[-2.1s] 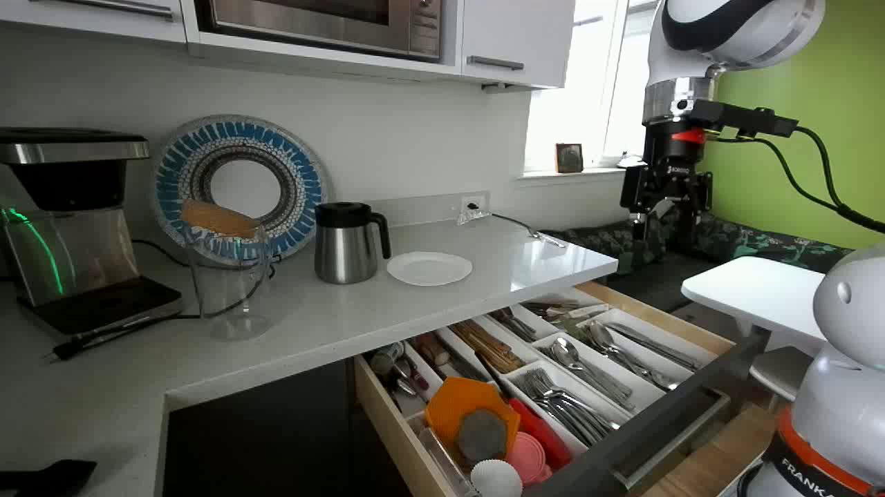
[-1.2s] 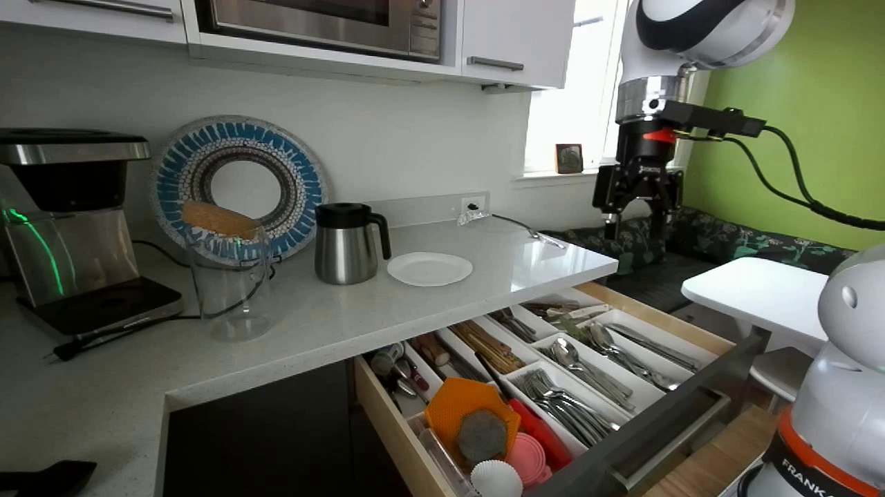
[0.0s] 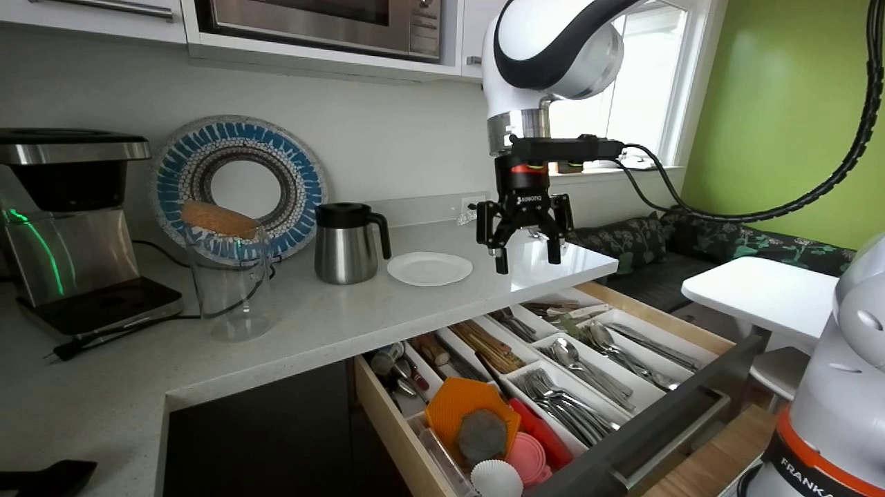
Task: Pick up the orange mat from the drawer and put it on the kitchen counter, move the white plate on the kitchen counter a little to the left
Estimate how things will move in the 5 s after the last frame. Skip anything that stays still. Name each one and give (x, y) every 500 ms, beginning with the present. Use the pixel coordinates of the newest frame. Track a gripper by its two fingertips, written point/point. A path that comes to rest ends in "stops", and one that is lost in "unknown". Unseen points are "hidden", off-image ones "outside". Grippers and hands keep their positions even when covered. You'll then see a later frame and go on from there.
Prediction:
gripper: (554, 263)/(506, 273) (528, 287)/(477, 300) (497, 343)/(443, 351) (498, 380)/(446, 387) (495, 383)/(444, 390) (480, 390)/(431, 397) (466, 391)/(425, 396) (456, 399)/(422, 402) (448, 404)/(431, 406) (441, 403)/(437, 403) (448, 391)/(445, 391)

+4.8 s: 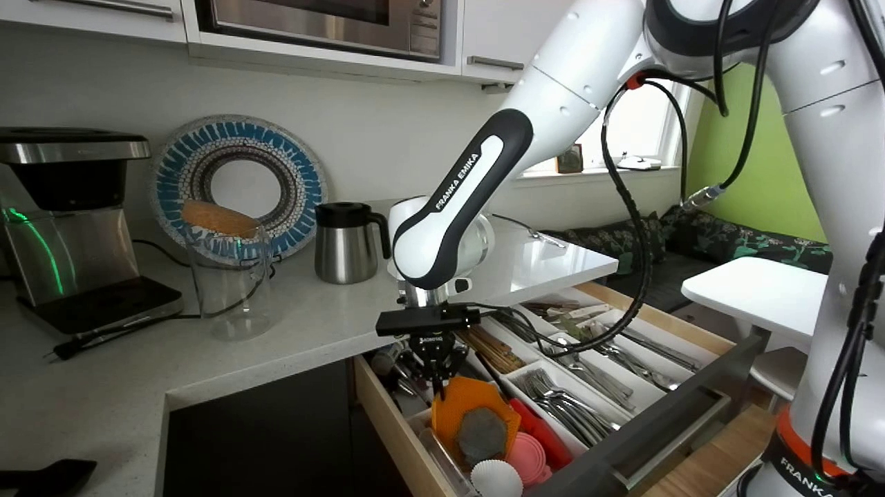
orange hexagonal mat: (474, 418) (477, 414) (474, 407) (464, 402) (449, 390) (445, 376) (455, 355) (489, 324) (560, 273) stops
gripper: (443, 397)/(440, 397) (454, 382)/(452, 382) (459, 370)/(457, 369) (456, 368)/(453, 368) (444, 357)/(442, 357) (441, 339)/(438, 338) (455, 326)/(452, 325) (485, 300)/(482, 299) (559, 246)/(556, 246) (564, 238)/(562, 238) (563, 236)/(561, 236)

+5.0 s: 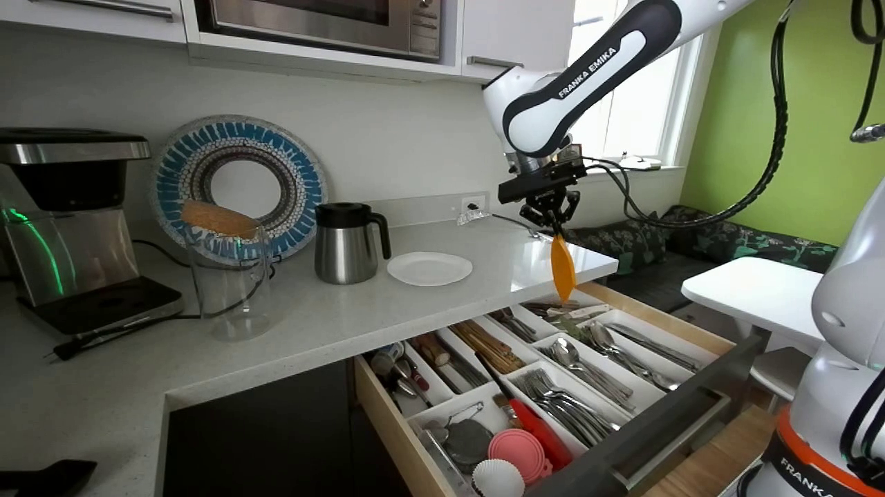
orange hexagonal mat: (563, 269) (558, 260) (552, 250) (535, 252) (515, 256) (502, 262) stops
gripper: (563, 236)/(561, 236) (570, 220)/(568, 220) (554, 222)/(553, 222) (527, 235)/(525, 235) (498, 244)/(497, 244) (494, 241)/(487, 240) (505, 231)/(485, 228) (500, 216)/(472, 218) (501, 227)/(469, 236) (488, 223)/(456, 235) (439, 229)/(408, 248)

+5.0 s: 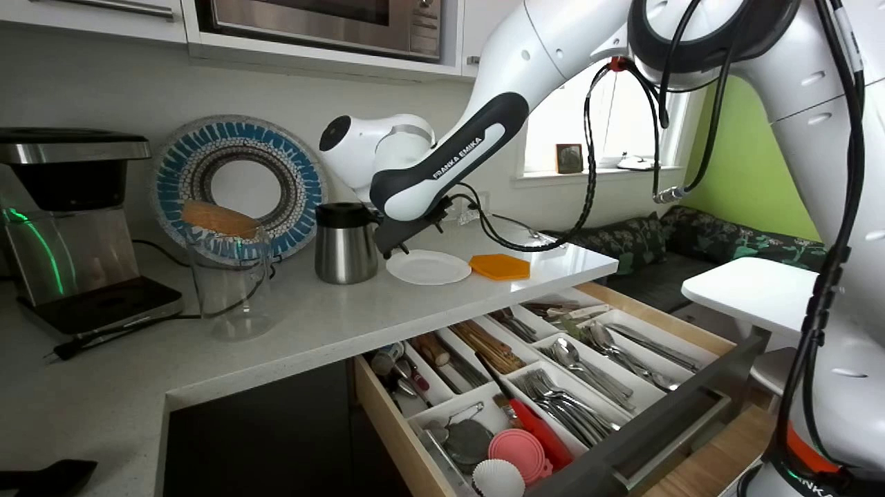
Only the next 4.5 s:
gripper: (439, 229)/(408, 248) (414, 244)/(387, 269) (410, 259)/(386, 285) (408, 263)/(391, 282) (411, 270)/(407, 274) (396, 269)/(396, 270) (389, 266)/(387, 268) (401, 253)/(385, 271) (402, 247)/(378, 274) (408, 240)/(379, 262)

